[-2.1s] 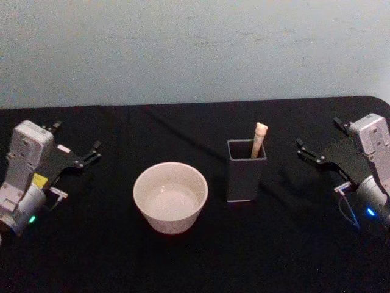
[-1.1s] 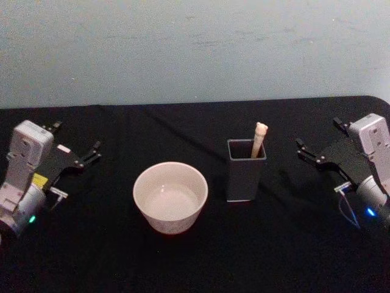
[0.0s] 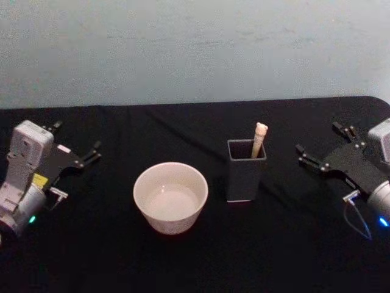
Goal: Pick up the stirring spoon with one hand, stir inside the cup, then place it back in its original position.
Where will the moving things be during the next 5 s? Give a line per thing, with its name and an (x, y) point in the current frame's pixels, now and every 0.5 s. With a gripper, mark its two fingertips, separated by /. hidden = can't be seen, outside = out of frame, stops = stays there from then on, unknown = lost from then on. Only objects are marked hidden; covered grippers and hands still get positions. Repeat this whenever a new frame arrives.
metal spoon with cream handle: (252, 159) (252, 159) (252, 159) (252, 159) (252, 159) (252, 159) (252, 159) (252, 159) (254, 159) (254, 159) (256, 146)
robot's right gripper: (300, 148)/(335, 127) (282, 160)/(315, 136) (263, 148)/(293, 126) (250, 141)/(279, 122) (247, 141)/(275, 124) (247, 140)/(275, 124) (247, 141)/(275, 124) (250, 138)/(270, 126) (258, 134)/(265, 130) stops

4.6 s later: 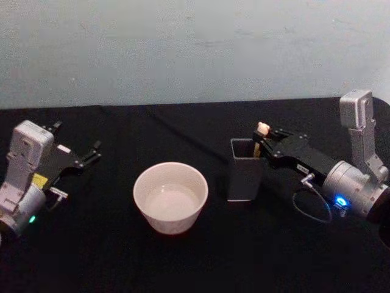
metal spoon with cream handle: (254, 159) (257, 143) (260, 127) (259, 110) (239, 97) (204, 120) (186, 158) (170, 181) (162, 178) (175, 161) (183, 170)
robot's right gripper: (258, 134)/(264, 131) (258, 133)/(264, 129) (266, 114)/(272, 110) (272, 80)/(278, 77) (251, 66)/(257, 63) (206, 92)/(212, 88) (183, 136)/(188, 130) (164, 163)/(168, 156) (155, 154)/(159, 148) (173, 133)/(178, 128) (184, 144)/(189, 139)

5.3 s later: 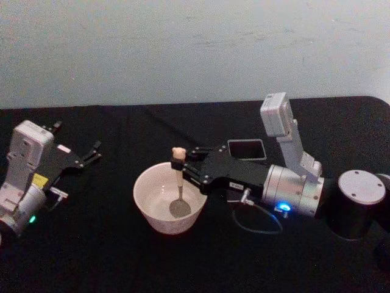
metal spoon with cream handle: (180, 184) (159, 187) (162, 178) (181, 167) (182, 181) (164, 183) (161, 169) (181, 161) (181, 174) (169, 179) (164, 170)
robot's right gripper: (176, 160)/(180, 154) (154, 165)/(158, 159) (153, 148)/(158, 143) (177, 138)/(182, 133) (181, 157)/(185, 152) (160, 159)/(164, 153) (156, 144)/(161, 139) (174, 135)/(179, 130) (178, 147)/(183, 142) (162, 156)/(166, 150) (153, 145)/(159, 140)

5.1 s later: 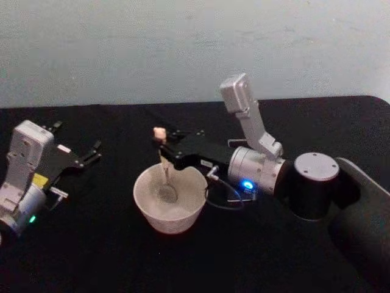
metal spoon with cream handle: (165, 167) (178, 163) (174, 171) (175, 167) (184, 152) (213, 116) (241, 101) (254, 109) (256, 125) (252, 140) (249, 154)
robot's right gripper: (157, 140)/(162, 136) (176, 138)/(181, 134) (172, 145)/(177, 140) (172, 141)/(178, 137) (186, 124)/(192, 120) (222, 88)/(228, 85) (253, 73)/(260, 71) (268, 82)/(274, 79) (266, 98)/(273, 95) (258, 119)/(264, 117) (255, 129)/(261, 127)

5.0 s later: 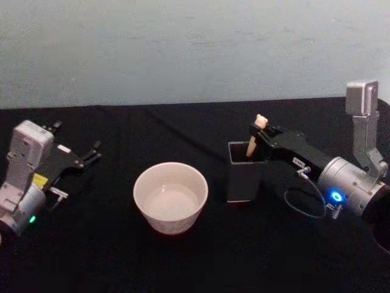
robot's right gripper: (255, 129)/(261, 127) (255, 129)/(261, 127) (252, 129)/(263, 126) (244, 132)/(269, 123) (269, 92)/(308, 81) (285, 135)/(323, 125) (284, 148)/(321, 138) stops

